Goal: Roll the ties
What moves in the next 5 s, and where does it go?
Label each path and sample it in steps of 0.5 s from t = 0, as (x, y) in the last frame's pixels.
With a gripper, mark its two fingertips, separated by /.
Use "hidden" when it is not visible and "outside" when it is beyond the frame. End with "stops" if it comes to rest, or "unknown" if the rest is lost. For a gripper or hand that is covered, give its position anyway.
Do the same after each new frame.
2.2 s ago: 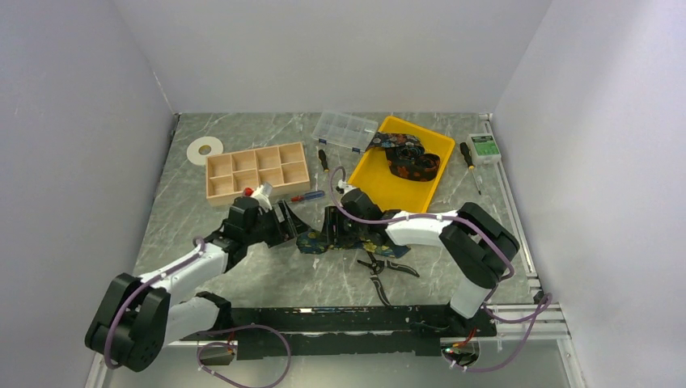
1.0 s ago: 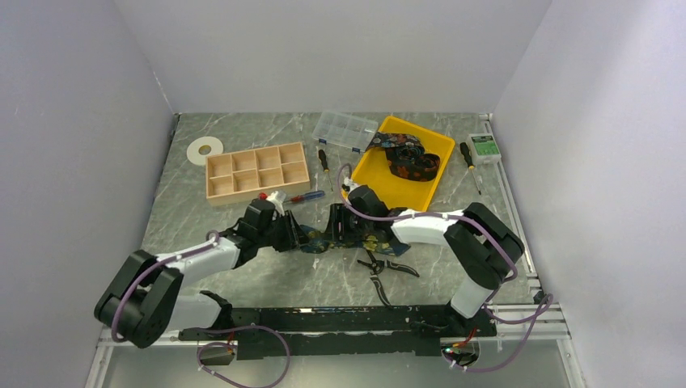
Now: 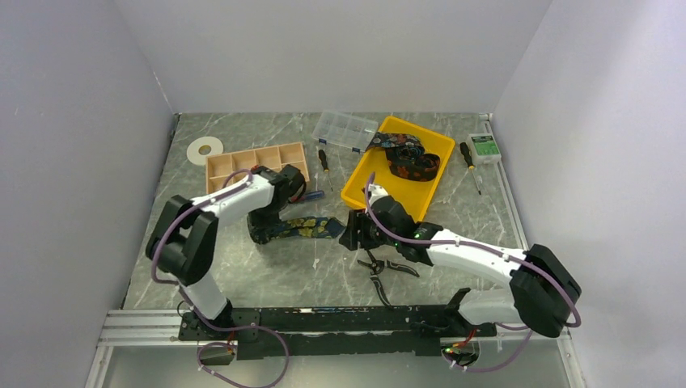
blue and yellow floral tie: (300, 228) (303, 229) (303, 229) (302, 229) (301, 229) (298, 227) (294, 223) (292, 224) (292, 223) (293, 219) (291, 209)
robot's left gripper: (252, 231)/(260, 230) (272, 230)/(278, 232) (278, 230)/(301, 233) (279, 226)/(306, 226) (257, 247)/(277, 236) (252, 242)/(270, 229) (246, 241)/(263, 228) (269, 261)/(271, 259) (284, 264)/(284, 264) (280, 241)/(280, 241) (277, 229)/(277, 229)
robot's right gripper: (341, 240)/(356, 237) (349, 247)/(365, 243) (349, 244)/(366, 240) (349, 242)/(367, 238) (322, 234)/(338, 230) (322, 235)/(335, 232) (315, 221)/(328, 217) (315, 226)/(331, 221) (313, 236)/(327, 232) (312, 235)/(325, 231) (305, 218)/(316, 216)

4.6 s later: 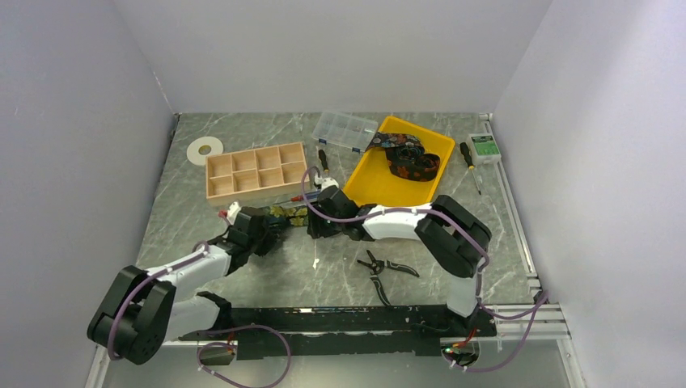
blue and yellow floral tie: (294, 218) (290, 206) stops
robot's left gripper: (278, 238)/(278, 238) (278, 227)/(278, 227) (272, 233)/(272, 233) (263, 243)/(263, 243) (270, 230)/(270, 230) (271, 220)/(271, 220) (274, 212)/(274, 212) (273, 213)/(273, 213) (254, 211)/(255, 211) (238, 207)/(246, 194) (243, 197)/(251, 186)
robot's right gripper: (309, 231)/(321, 228) (305, 215)/(316, 213) (311, 220)/(325, 217) (322, 234)/(336, 231) (325, 235)/(339, 231) (328, 237)/(342, 233) (331, 238)/(345, 234) (332, 238)/(347, 234) (314, 222)/(333, 218) (281, 190)/(299, 189) (273, 190)/(288, 190)

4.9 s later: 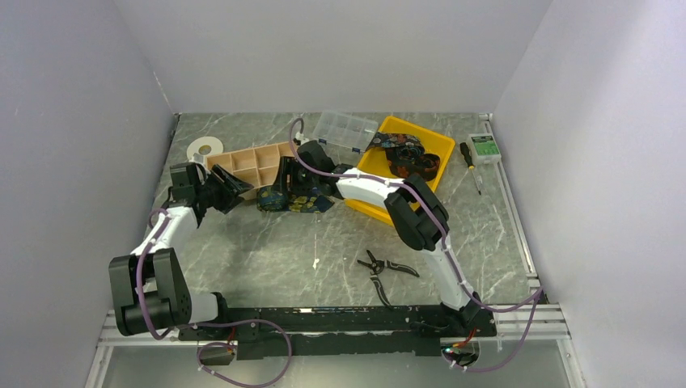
robot's left gripper: (243, 198)/(252, 186) (243, 200)/(252, 189) (241, 202)/(251, 191) (236, 205)/(246, 194) (228, 211)/(244, 192) (233, 209)/(250, 191) (231, 200)/(248, 187) (243, 209)/(260, 198) (246, 210)/(263, 201) (255, 201)/(272, 195) (258, 205)/(274, 199)
robot's right gripper: (273, 189)/(288, 190) (275, 200)/(286, 202) (277, 202)/(292, 204) (305, 191)/(321, 190) (301, 200)/(320, 196) (292, 197)/(315, 193) (283, 196)/(304, 192) (270, 203)/(290, 200) (281, 202)/(293, 202) (289, 202)/(300, 202) (290, 202)/(300, 201)

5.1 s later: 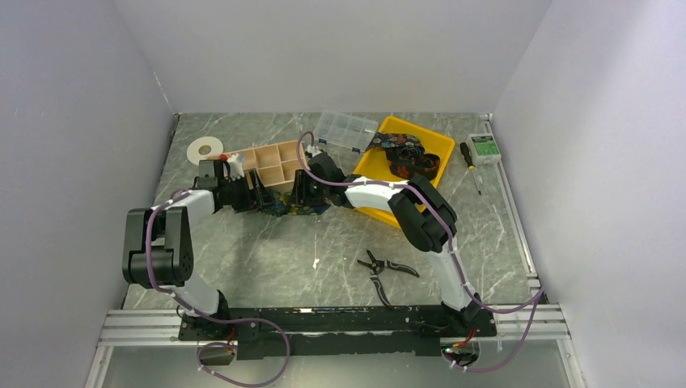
robot's left gripper: (260, 205)/(275, 200) (270, 204)/(275, 203) (265, 205)/(272, 204) (265, 205)/(272, 205) (275, 203)/(282, 205) (286, 205)/(295, 208) (291, 206)/(316, 212) (296, 201)/(324, 201) (248, 201)/(270, 187) (265, 200)/(279, 186) (279, 211)/(296, 198)
robot's right gripper: (290, 202)/(300, 201) (290, 202)/(301, 202) (306, 204)/(326, 204) (343, 226)/(364, 225) (353, 231)/(374, 230) (354, 233)/(376, 232) (355, 234)/(378, 232) (348, 229)/(373, 226) (307, 207)/(326, 204) (305, 203)/(320, 203) (312, 200)/(324, 201)

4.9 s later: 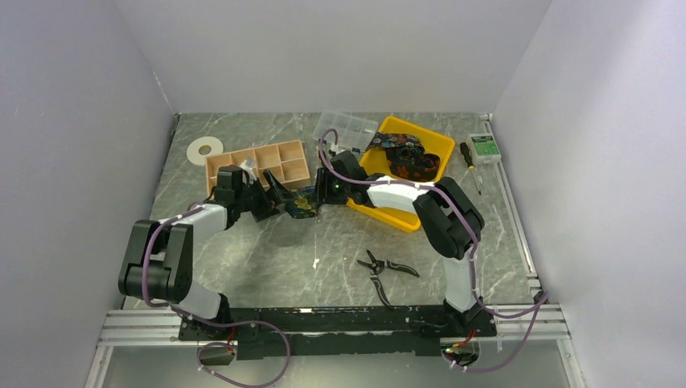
robot's left gripper: (279, 210)/(295, 197) (284, 209)/(299, 197) (275, 207)/(292, 194) (241, 206)/(262, 191) (237, 223)/(258, 207) (238, 224)/(259, 208) (239, 226)/(260, 209) (239, 226)/(260, 209) (239, 225)/(260, 209) (249, 211)/(269, 196) (263, 200)/(281, 188)
robot's right gripper: (312, 200)/(325, 201) (312, 201)/(324, 201) (311, 197)/(331, 196) (292, 231)/(303, 226) (303, 226)/(309, 224) (303, 213)/(310, 212) (300, 218)/(307, 218) (293, 218)/(299, 217) (289, 209)/(297, 209) (298, 194)/(319, 193) (302, 190)/(318, 192)

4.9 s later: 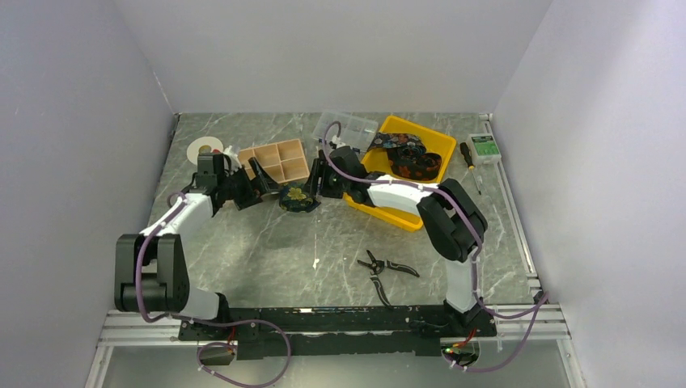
robot's left gripper: (262, 199)/(281, 187) (258, 197)/(278, 185) (237, 193)/(259, 179) (241, 192)/(260, 176) (251, 194)/(268, 180) (266, 202)/(286, 190) (266, 202)/(286, 190) (269, 201)/(288, 190) (271, 206)/(290, 196) (275, 203)/(296, 200) (276, 197)/(297, 198)
robot's right gripper: (303, 190)/(319, 192) (302, 190)/(319, 192) (310, 180)/(332, 178) (312, 176)/(338, 173) (307, 185)/(330, 184) (305, 190)/(323, 190) (299, 191)/(315, 192) (296, 195)/(308, 198) (300, 202)/(311, 204) stops

